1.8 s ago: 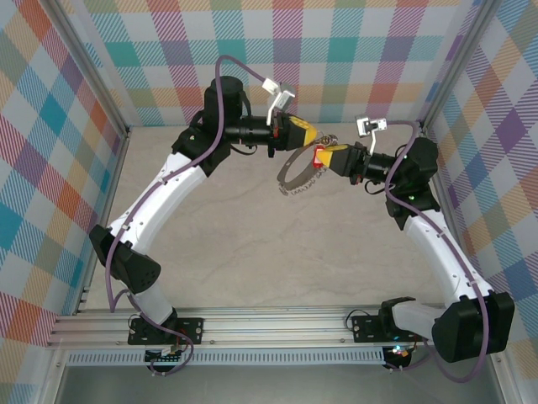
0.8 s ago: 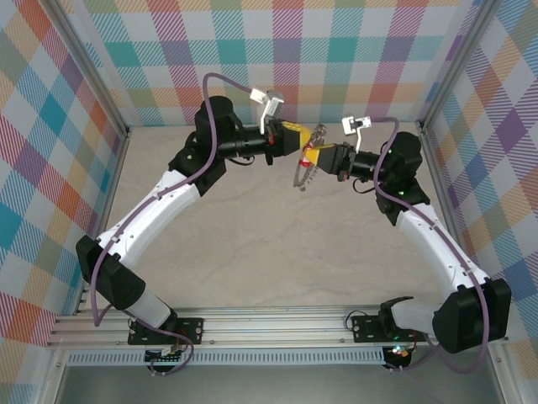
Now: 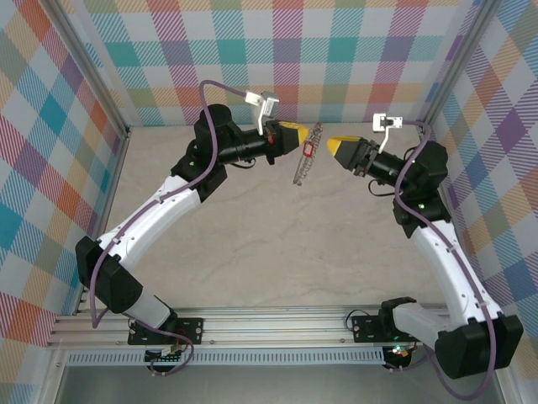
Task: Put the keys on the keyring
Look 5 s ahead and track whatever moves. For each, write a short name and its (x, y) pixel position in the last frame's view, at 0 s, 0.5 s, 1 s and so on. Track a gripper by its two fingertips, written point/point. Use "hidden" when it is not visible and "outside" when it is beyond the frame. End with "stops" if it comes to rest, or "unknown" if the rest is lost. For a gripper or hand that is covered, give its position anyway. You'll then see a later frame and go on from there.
metal plate with keyrings: (308, 154) (308, 162) (312, 160) (312, 162) (309, 170) (307, 176) (305, 181) (305, 180) (305, 178) stops
key with red tag: (308, 150) (311, 149) (311, 149) (311, 150) (311, 154) (310, 160) (308, 166) stops
robot's left gripper: (307, 131)/(307, 131) (307, 129)/(307, 129) (307, 129)/(307, 129) (307, 129)/(307, 130) (307, 129)/(307, 129) (295, 126)/(303, 135) (286, 136)/(292, 146) (295, 141)/(298, 148) (300, 141)/(302, 147) (304, 143)/(305, 149) (304, 143)/(305, 149)
robot's right gripper: (329, 141)/(331, 140) (321, 132)/(322, 131) (316, 131)/(317, 130) (313, 128)/(313, 127) (312, 129)/(312, 129) (310, 130)/(310, 130) (308, 143)/(308, 143) (308, 148)/(308, 148) (310, 144)/(310, 144) stops

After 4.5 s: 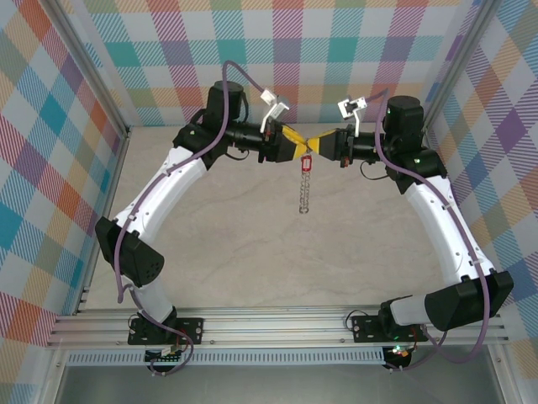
metal plate with keyrings: (305, 176) (304, 176) (302, 175) (302, 174) (309, 166) (315, 158) stops
key with red tag: (307, 164) (306, 165) (304, 165) (304, 165) (308, 159) (312, 153) (313, 149) (314, 150) (315, 151) (312, 152) (315, 155)
robot's left gripper: (304, 143)/(305, 149) (304, 143)/(305, 149) (308, 143)/(309, 148) (307, 150)/(308, 153) (307, 151)/(307, 151) (311, 137)/(311, 137) stops
robot's right gripper: (310, 142)/(310, 142) (310, 141)/(310, 141) (309, 144)/(309, 144) (309, 144)/(309, 144) (309, 145)/(309, 145) (327, 143)/(331, 139) (324, 153)/(329, 149) (320, 151)/(323, 147) (311, 152)/(313, 149) (311, 151)/(311, 151) (314, 156)/(314, 156)

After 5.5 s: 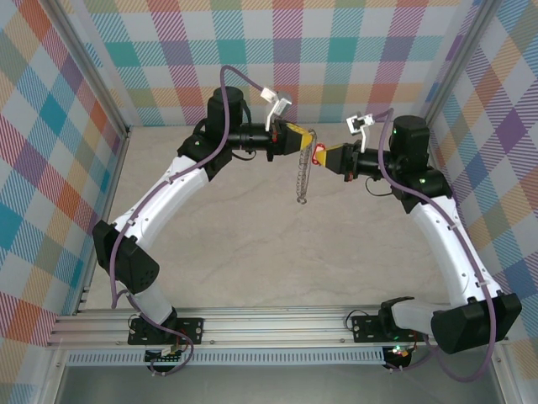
metal plate with keyrings: (306, 166) (308, 164) (308, 166) (308, 168) (307, 165) (306, 163) (308, 167) (300, 171) (297, 168) (290, 186) (287, 196)
key with red tag: (319, 155) (319, 147) (320, 143) (317, 150) (319, 143) (319, 140) (318, 141) (309, 151) (306, 154) (303, 193) (294, 218)
robot's left gripper: (311, 138)/(311, 138) (311, 139)/(311, 139) (311, 139)/(311, 139) (311, 139)/(311, 139) (312, 140)/(312, 140) (311, 138)/(312, 140) (302, 140)/(309, 148) (265, 129)/(278, 134) (256, 130)/(269, 133) (256, 140)/(269, 142) (257, 145)/(269, 145)
robot's right gripper: (318, 155)/(318, 155) (318, 148)/(318, 148) (319, 142)/(319, 142) (317, 151)/(317, 151) (320, 140)/(320, 140) (319, 139)/(319, 139) (318, 142)/(318, 142) (311, 152)/(311, 152) (305, 149)/(305, 149) (303, 197)/(303, 197) (298, 219)/(298, 219)

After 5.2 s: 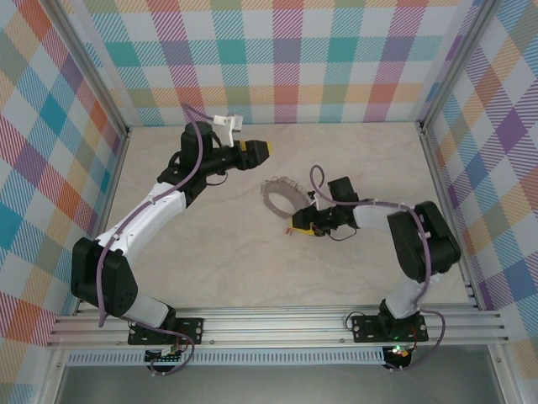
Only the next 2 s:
robot's left gripper: (258, 146)/(270, 146) (234, 158)/(256, 158) (177, 180)/(210, 179) (163, 205)/(192, 201) (172, 200)/(200, 197)
robot's right gripper: (290, 225)/(298, 229) (313, 191)/(333, 196) (366, 179)/(395, 190) (365, 200)/(395, 205) (359, 194)/(387, 196)

